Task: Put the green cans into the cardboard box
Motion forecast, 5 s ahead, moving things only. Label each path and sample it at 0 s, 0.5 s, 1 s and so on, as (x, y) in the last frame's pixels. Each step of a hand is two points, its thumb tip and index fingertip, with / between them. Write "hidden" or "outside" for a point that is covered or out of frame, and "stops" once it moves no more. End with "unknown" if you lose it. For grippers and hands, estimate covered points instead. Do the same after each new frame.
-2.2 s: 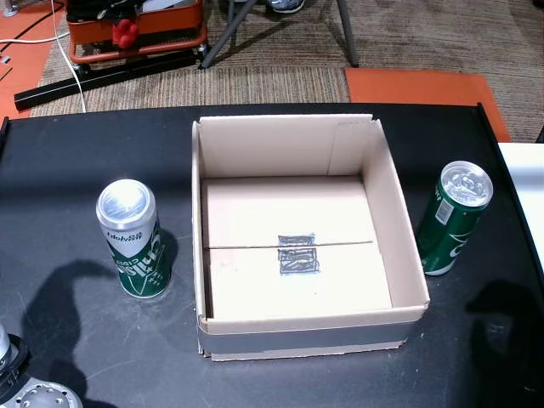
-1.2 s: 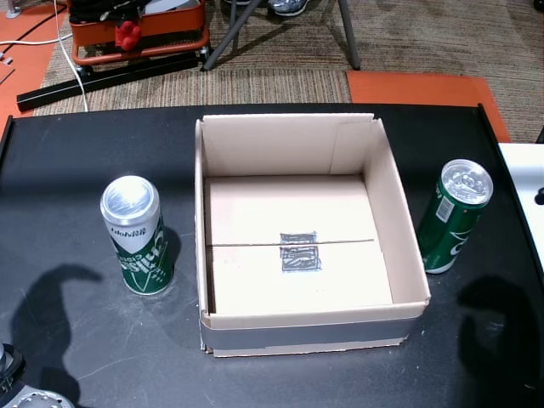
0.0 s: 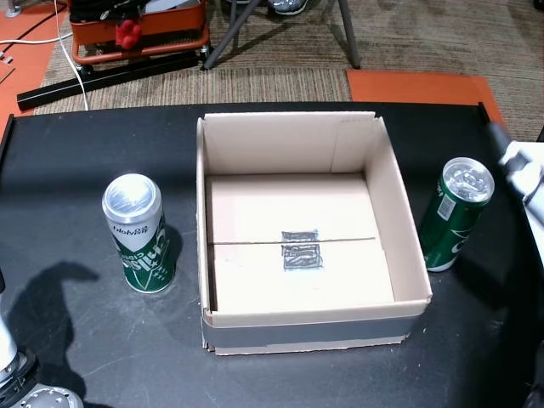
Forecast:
green soda can: (452, 218) (452, 218) (455, 221) (455, 233) (428, 238) (430, 238) (428, 237) stops
right robot hand: (492, 127)/(542, 106) (515, 120)/(541, 97) (497, 163)/(524, 135) (477, 258)/(485, 230) (478, 266)/(487, 246) (500, 242)/(512, 220) (526, 229)/(525, 177) (524, 229)/(481, 109) (538, 280)/(452, 210) (530, 281)/(435, 218) (513, 266)/(414, 210)

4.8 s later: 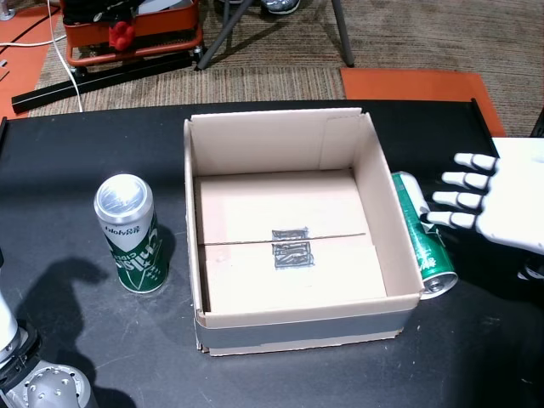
green soda can: (422, 235) (428, 239) (424, 237) (426, 237) (425, 238) (420, 236) (430, 240) (439, 241) (442, 241) (445, 239) (451, 243)
right robot hand: (520, 275)/(422, 218) (502, 253)/(403, 199) (501, 258)/(404, 196) (502, 262)/(408, 203) (496, 266)/(405, 210) (488, 264)/(403, 208) (479, 284)/(405, 227) (473, 287)/(402, 228) (460, 287)/(403, 220) (444, 284)/(402, 216) (432, 288)/(405, 221)

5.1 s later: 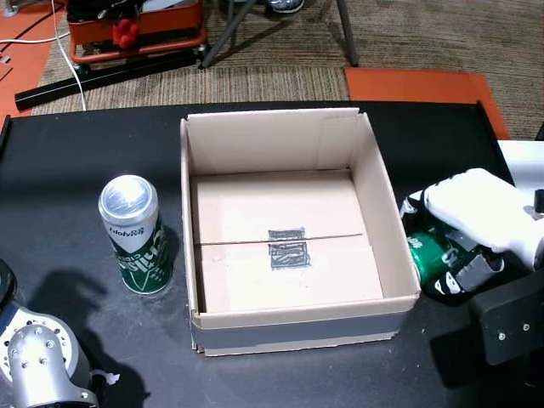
green soda can: (452, 245) (459, 253) (466, 262) (473, 270) (476, 273) (477, 274) (478, 273) (480, 273) (491, 254) (508, 204) (483, 158)
right robot hand: (430, 290)/(405, 223) (438, 296)/(415, 229) (445, 301)/(424, 235) (453, 307)/(434, 241) (448, 308)/(440, 242) (445, 308)/(443, 242) (446, 306)/(446, 241) (449, 306)/(448, 240) (466, 288)/(460, 221) (492, 239)/(478, 171) (469, 194)/(447, 128)

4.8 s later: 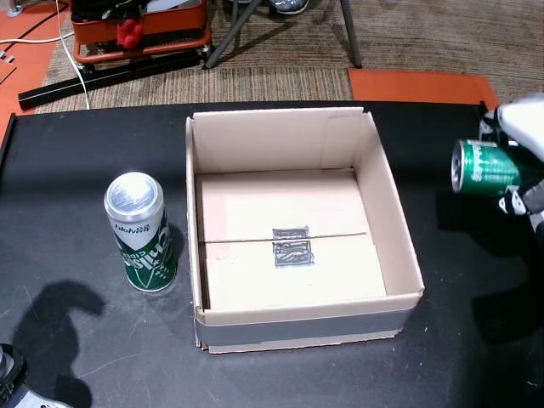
green soda can: (513, 170) (437, 141) (362, 112) (287, 83) (296, 104) (305, 124) (320, 139) (317, 183) stops
right robot hand: (499, 205)/(482, 138) (425, 177)/(394, 113) (350, 149)/(305, 88) (276, 122)/(217, 64) (287, 141)/(236, 83) (299, 161)/(256, 102) (314, 176)/(273, 118) (332, 180)/(246, 89) (326, 166)/(247, 71) (338, 127)/(299, 32) (351, 95)/(351, 0)

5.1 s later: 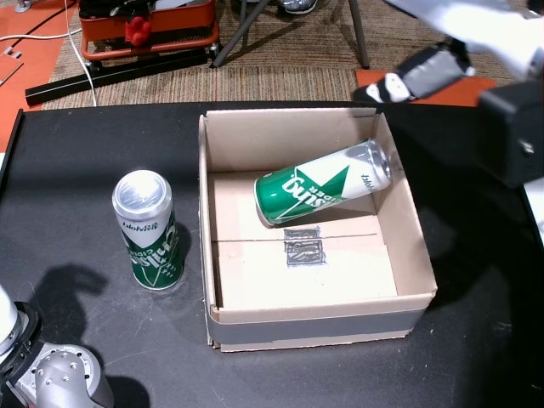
left robot hand: outside outside outside outside outside (50, 228)/(31, 60) (138, 188)/(79, 43) (169, 179)/(105, 43) (172, 173)/(112, 52) (178, 173)/(121, 66) (181, 188)/(125, 91)
right robot hand: (354, 95)/(361, 0) (493, 34)/(527, 0) outside outside outside outside outside outside outside outside outside

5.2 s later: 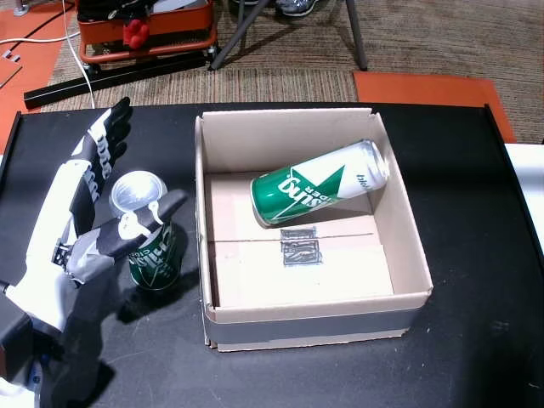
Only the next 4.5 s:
green soda can: (145, 229) (145, 229) (144, 228) (143, 226) (142, 224) (141, 222) (140, 219) (131, 210) (127, 209) (126, 209)
left robot hand: (183, 195)/(127, 100) (186, 209)/(133, 120) (183, 209)/(128, 134) (179, 208)/(123, 148) (178, 211)/(120, 157) (182, 219)/(120, 159) (174, 219)/(113, 162) (161, 208)/(100, 166) (156, 203)/(94, 167) (155, 201)/(92, 167)

